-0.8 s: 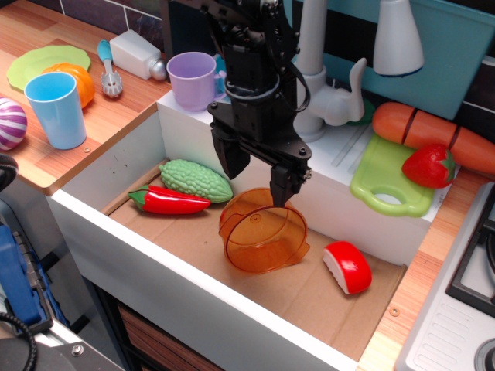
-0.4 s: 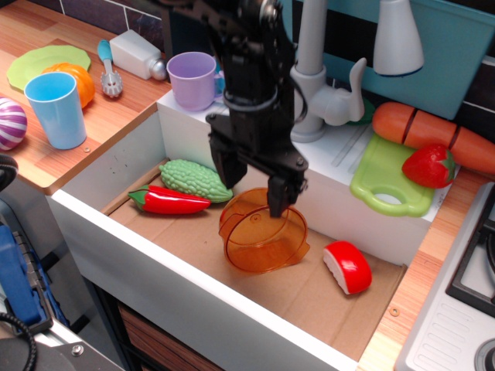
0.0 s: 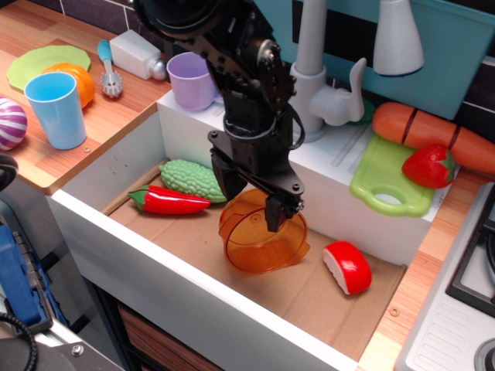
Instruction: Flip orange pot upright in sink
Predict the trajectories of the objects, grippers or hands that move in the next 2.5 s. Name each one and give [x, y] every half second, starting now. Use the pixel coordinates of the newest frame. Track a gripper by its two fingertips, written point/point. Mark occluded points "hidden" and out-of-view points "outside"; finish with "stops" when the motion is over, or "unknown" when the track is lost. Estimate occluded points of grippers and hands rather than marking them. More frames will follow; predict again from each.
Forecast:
transparent orange pot: [263, 230] [263, 230] [282, 229] [296, 235] [290, 243] [288, 240]
black robot gripper: [230, 199]/[273, 230] [233, 202]/[271, 240] [236, 217]/[257, 236] [242, 229]/[251, 235] [236, 237]/[244, 240] [235, 243]/[247, 247]

